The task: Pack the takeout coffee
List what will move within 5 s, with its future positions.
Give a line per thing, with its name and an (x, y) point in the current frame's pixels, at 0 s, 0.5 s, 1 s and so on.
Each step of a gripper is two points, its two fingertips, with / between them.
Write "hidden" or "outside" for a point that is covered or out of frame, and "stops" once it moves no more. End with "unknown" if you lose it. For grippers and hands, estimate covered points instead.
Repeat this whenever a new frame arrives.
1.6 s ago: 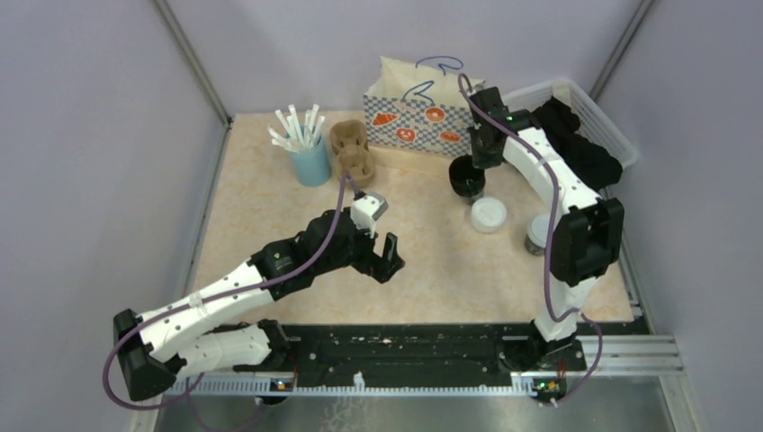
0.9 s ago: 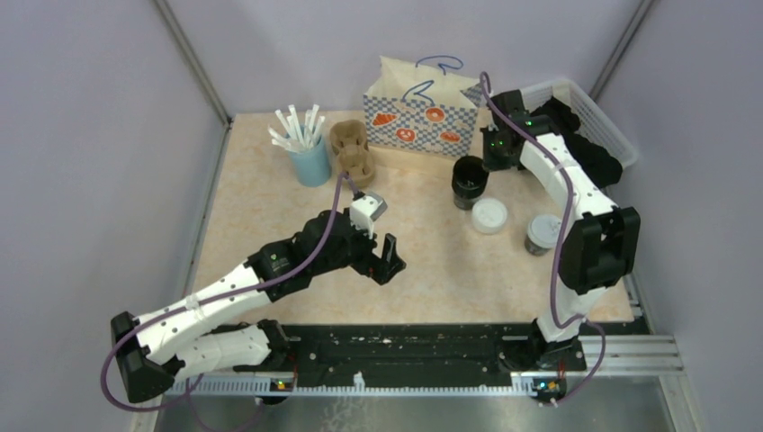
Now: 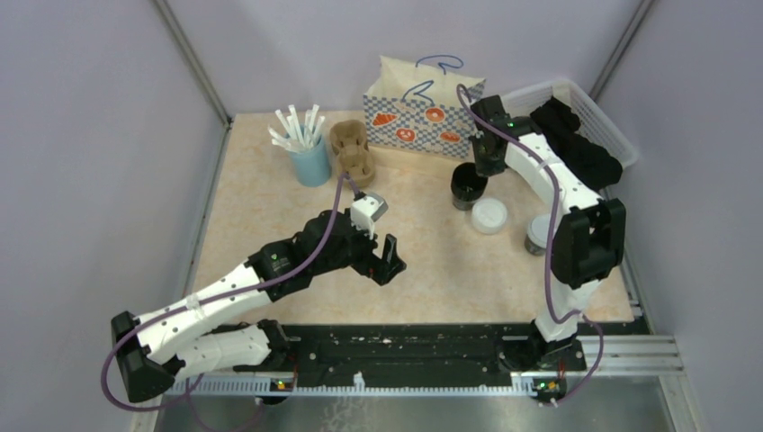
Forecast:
dark coffee cup: (467, 183) (472, 174) (474, 166) (442, 175) (409, 249) (402, 275) (397, 282) stops
robot's left gripper: (379, 246)/(405, 265) (379, 246)/(405, 265) (379, 246)/(405, 265) (371, 242)/(400, 256) (336, 240)/(369, 238) (336, 256)/(367, 251) (340, 257)/(370, 253) (343, 254)/(373, 253) stops
robot's right gripper: (487, 175)/(487, 175) (487, 167)/(487, 167) (493, 161)/(494, 161) (463, 166)/(463, 166) (418, 245)/(418, 245) (412, 263)/(413, 262) (457, 211)/(473, 209) (475, 218)/(481, 218) stops

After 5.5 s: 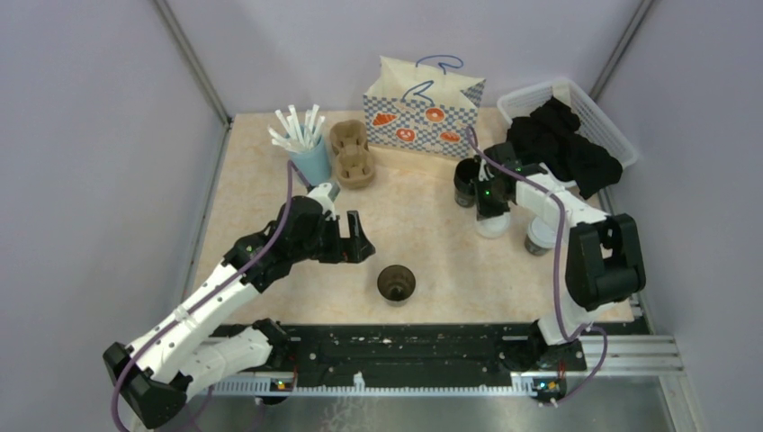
white cup lid: (494, 218) (497, 214) (466, 211) (401, 212) (391, 208) (387, 205) (390, 209) (391, 213) (391, 214) (391, 214) (389, 226)
robot's left gripper: (343, 249)/(373, 249) (344, 249)/(374, 250) (353, 244)/(381, 245) (381, 221)/(398, 205) (378, 226)/(390, 208) (379, 218)/(387, 203) (381, 220)/(391, 203) (381, 223)/(388, 202) (383, 224)/(390, 203) (383, 222)/(390, 205) (377, 229)/(393, 218)
robot's right gripper: (479, 218)/(479, 218) (481, 215)/(482, 215) (473, 190)/(473, 190) (393, 204)/(393, 204) (389, 199)/(389, 199) (393, 197)/(393, 197) (393, 200)/(393, 200) (397, 204)/(397, 204) (396, 205)/(396, 205) (396, 205)/(396, 205) (439, 203)/(447, 210)

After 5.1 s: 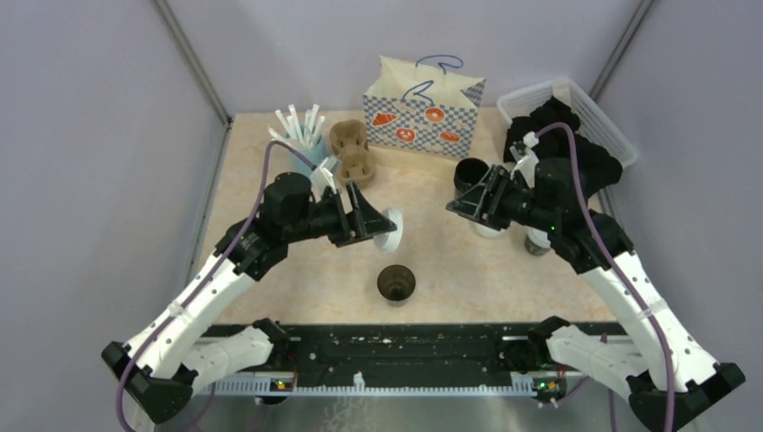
white cup lid: (389, 229) (393, 258) (397, 282) stops
robot's left gripper: (377, 234)/(395, 226) (385, 276)/(412, 285) (385, 271)/(412, 284) (384, 273)/(410, 289) (381, 273)/(408, 289) (383, 274)/(409, 291) (379, 272)/(409, 292) (388, 269)/(420, 284) (364, 285)/(385, 281) (371, 284)/(386, 280) (372, 286)/(384, 283)
robot's right gripper: (448, 205)/(459, 210) (461, 229)/(475, 232) (460, 229)/(474, 232) (460, 228)/(473, 231) (460, 228)/(473, 231) (459, 228)/(473, 231) (459, 229)/(472, 232) (438, 250)/(451, 253) (410, 276)/(420, 278) (408, 278)/(415, 280) (408, 281)/(414, 283)

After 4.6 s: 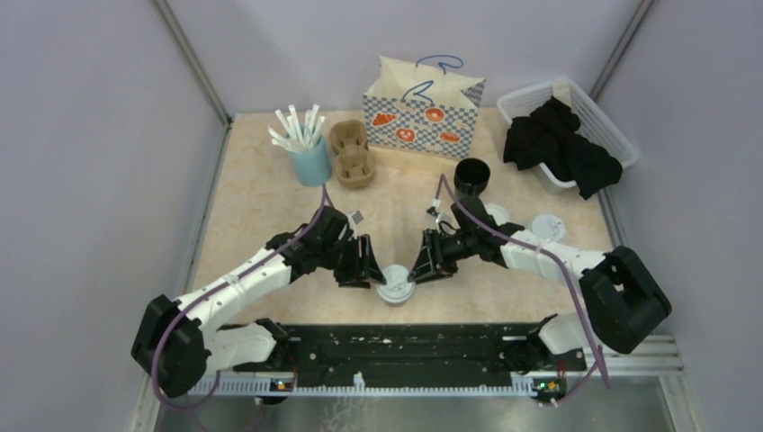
robot's left gripper: (371, 285)/(385, 282) (370, 287)/(385, 284) (365, 275)/(378, 270) (368, 280)/(376, 277) (369, 284)/(378, 280) (371, 287)/(377, 284) (367, 286)/(380, 282) (358, 279)/(379, 274) (333, 269)/(359, 263) (330, 272)/(356, 266) (341, 278)/(365, 272)
robot's right gripper: (408, 279)/(415, 281) (408, 280)/(415, 282) (408, 279)/(415, 282) (408, 279)/(416, 281) (409, 279)/(416, 281) (409, 281)/(416, 283) (408, 274)/(416, 277) (400, 261)/(427, 251) (391, 287)/(419, 266) (386, 292)/(414, 269) (386, 291)/(414, 269)

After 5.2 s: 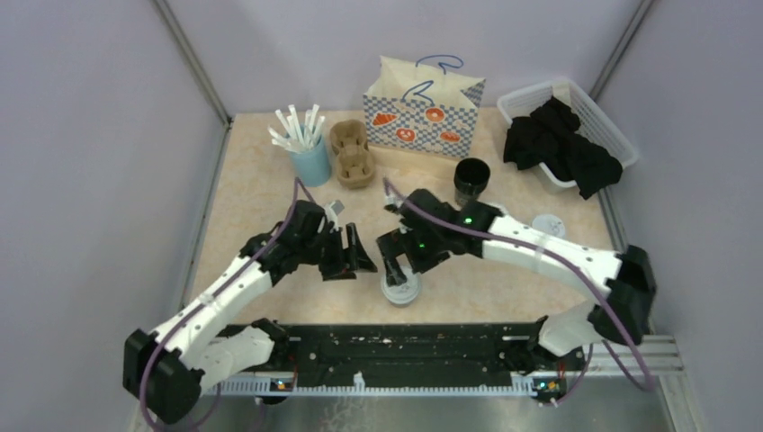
dark coffee cup: (401, 286) (401, 286) (401, 286) (398, 278) (392, 265) (392, 258) (393, 253) (390, 246) (383, 237) (378, 230) (378, 224)
white cup lid: (401, 284) (401, 284) (401, 284) (404, 277) (409, 264) (410, 258) (411, 253) (407, 245) (399, 236) (393, 229) (393, 228)
robot's left gripper: (357, 276)/(376, 269) (372, 278)/(383, 273) (376, 278)/(385, 274) (375, 283)/(382, 280) (368, 276)/(381, 272) (374, 263)/(389, 257) (377, 260)/(391, 254) (376, 252)/(385, 246) (377, 267)/(385, 261) (358, 240)/(376, 229) (361, 236)/(374, 226)
robot's right gripper: (389, 282)/(419, 266) (413, 290)/(431, 291) (409, 288)/(419, 290) (411, 294)/(419, 295) (412, 288)/(423, 289) (403, 253)/(418, 256) (400, 238)/(414, 240) (400, 236)/(412, 238) (385, 245)/(397, 245) (396, 224)/(414, 229) (384, 220)/(399, 223)

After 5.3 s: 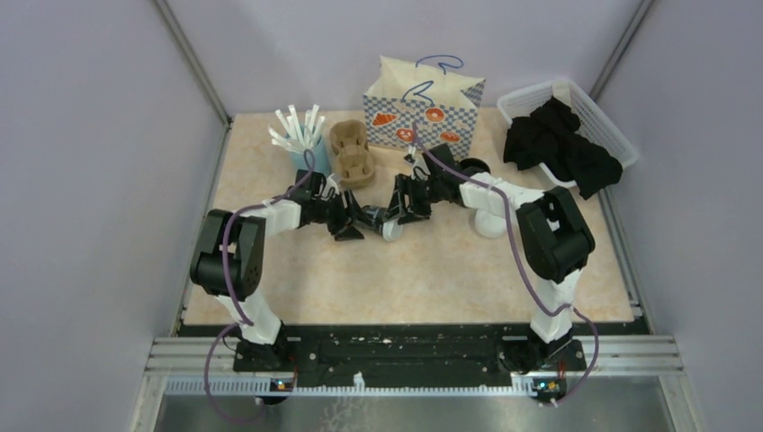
dark coffee cup: (378, 221) (378, 224) (379, 232) (380, 241) (373, 241) (377, 246) (374, 253) (382, 260) (392, 268) stops
white cup lid: (392, 228) (395, 229) (397, 236) (398, 243) (392, 244) (407, 243) (423, 243) stops
robot's left gripper: (364, 235)/(376, 226) (355, 211)/(372, 199) (360, 228)/(376, 216) (361, 249)/(374, 236) (369, 256)/(379, 246) (364, 255)/(380, 243) (353, 244)/(374, 235) (336, 247)/(360, 238) (305, 251)/(333, 241) (306, 247)/(333, 238) (334, 236)/(357, 229)
robot's right gripper: (384, 220)/(397, 223) (385, 218)/(401, 224) (385, 219)/(399, 225) (384, 233)/(398, 238) (380, 240)/(391, 244) (390, 235)/(409, 238) (380, 242)/(397, 248) (370, 249)/(371, 249) (386, 282)/(387, 282) (373, 279)/(388, 266) (437, 217)/(458, 218)

